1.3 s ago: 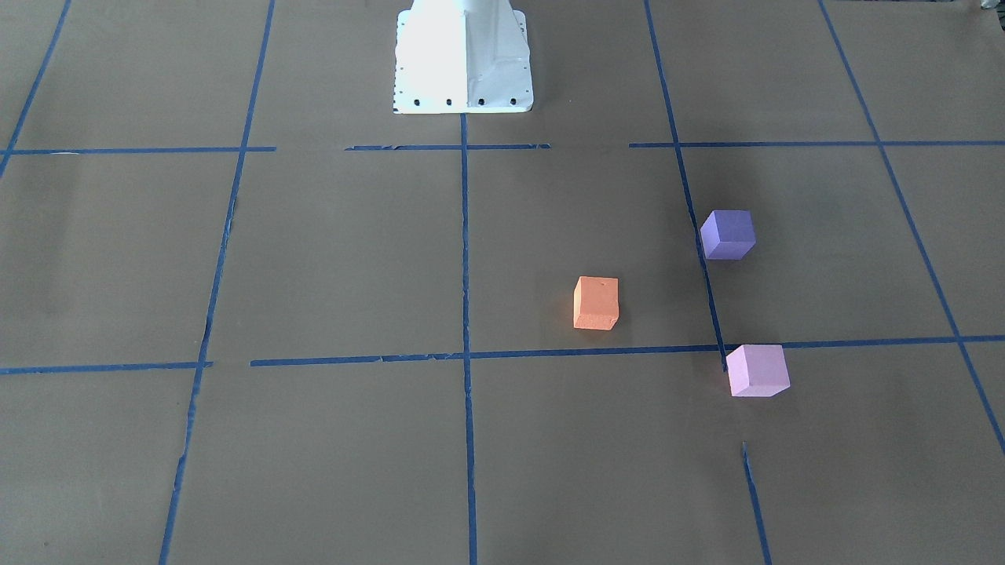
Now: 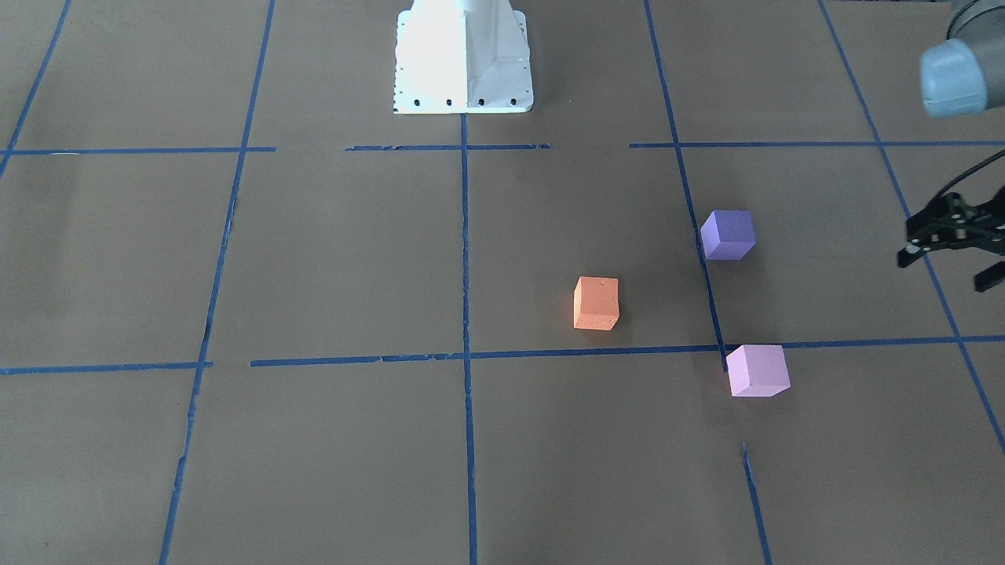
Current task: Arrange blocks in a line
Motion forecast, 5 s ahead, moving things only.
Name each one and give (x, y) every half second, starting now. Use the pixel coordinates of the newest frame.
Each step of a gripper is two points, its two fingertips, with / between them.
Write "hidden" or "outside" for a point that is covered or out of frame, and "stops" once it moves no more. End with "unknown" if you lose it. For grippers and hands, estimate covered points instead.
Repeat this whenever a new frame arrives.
orange block: (595, 303) (595, 303) (595, 303) (594, 304) (646, 298) (699, 291) (736, 284) stops
robot's left gripper: (972, 286)/(899, 263) (731, 305)/(669, 288) (634, 309)/(576, 300) (619, 306)/(567, 301) (615, 305)/(582, 302) (724, 289)/(691, 287) (746, 284)/(716, 283) (771, 287)/(718, 286) (913, 297)/(847, 290) outside outside

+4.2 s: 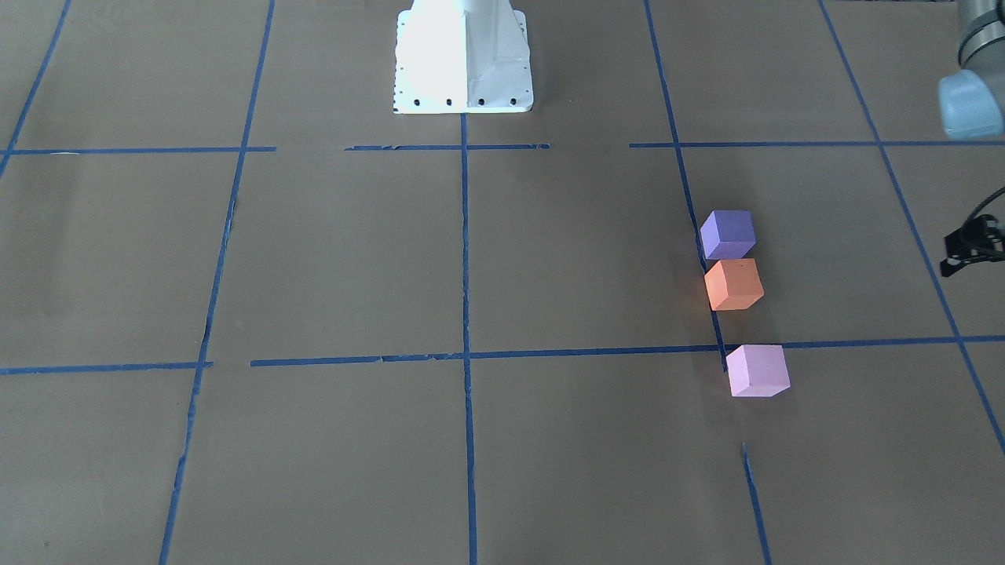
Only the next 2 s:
robot's left gripper: outside/(942, 275) outside outside stops

